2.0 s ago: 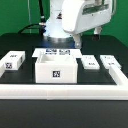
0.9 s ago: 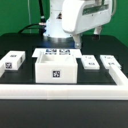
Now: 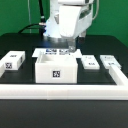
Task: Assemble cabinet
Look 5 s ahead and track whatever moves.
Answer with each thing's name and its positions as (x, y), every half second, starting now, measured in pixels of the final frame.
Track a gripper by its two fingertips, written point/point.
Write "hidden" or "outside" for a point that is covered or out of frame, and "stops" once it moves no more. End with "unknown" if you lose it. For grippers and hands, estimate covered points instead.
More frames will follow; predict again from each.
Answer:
white cabinet body: (56, 67) (56, 67) (56, 67) (56, 67) (56, 67) (56, 67) (56, 67) (57, 67) (58, 65) (54, 65) (55, 68)
gripper: (73, 51)/(80, 44) (72, 53)/(74, 45) (70, 53)/(71, 45) (66, 54)/(66, 46) (64, 55)/(65, 47) (61, 57)/(62, 49) (62, 62)/(63, 53) (62, 64)/(63, 56) (63, 60)/(63, 59) (63, 60)/(63, 59) (63, 61)/(63, 61)

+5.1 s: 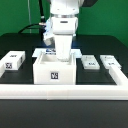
white cabinet body: (55, 68) (61, 70) (67, 72) (78, 74) (89, 75) (97, 76) stops
gripper: (64, 62)/(64, 62) (73, 67)/(73, 66) (75, 67)/(75, 66) (82, 69)/(82, 68) (94, 70)/(94, 69) (100, 70)/(99, 69) (100, 71)/(98, 68) (100, 75)/(97, 64) (101, 71)/(97, 60) (103, 52)/(100, 45) (102, 54)/(100, 46)

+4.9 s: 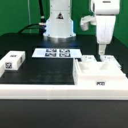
white cabinet door: (110, 62) (110, 62) (110, 62) (110, 62) (110, 62) (110, 62) (111, 62) (111, 62) (106, 58) (102, 54) (99, 55)
gripper: (102, 54)/(100, 46) (108, 53)/(105, 46) (111, 55)/(108, 48) (112, 57)/(110, 50) (112, 61)/(109, 54) (110, 62)/(109, 57) (109, 61)/(109, 60) (109, 60)/(109, 60) (108, 53)/(107, 53) (101, 52)/(100, 51) (98, 52)/(98, 51)

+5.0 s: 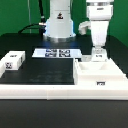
gripper: (98, 52)/(98, 51) (98, 52)/(98, 51) (98, 52)/(98, 51) (98, 52)/(98, 51) (99, 51)/(99, 51) (99, 51)/(98, 51) (99, 51)/(98, 51) (98, 51)/(98, 51) (98, 51)/(98, 50) (99, 51)/(98, 50) (99, 49)/(99, 49)

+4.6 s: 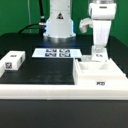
white cabinet door: (99, 54) (99, 54) (99, 54) (99, 55) (99, 56) (100, 58) (102, 60) (103, 62) (104, 64) (105, 67) (105, 68)
gripper: (98, 51)/(98, 50) (99, 49)/(99, 49) (97, 51)/(97, 50) (97, 51)/(97, 51) (98, 53)/(98, 53) (98, 54)/(98, 53) (101, 58)/(100, 57) (101, 59)/(101, 58) (101, 61)/(101, 60) (103, 65)/(102, 64) (103, 66)/(102, 62)

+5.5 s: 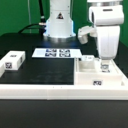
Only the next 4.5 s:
gripper: (104, 69)/(101, 60) (105, 57)/(102, 50) (101, 48)/(99, 42) (100, 49)/(99, 43) (95, 52)/(94, 46) (94, 53)/(93, 46) (93, 56)/(91, 49) (90, 62)/(89, 54) (90, 63)/(89, 55) (90, 60)/(89, 58)

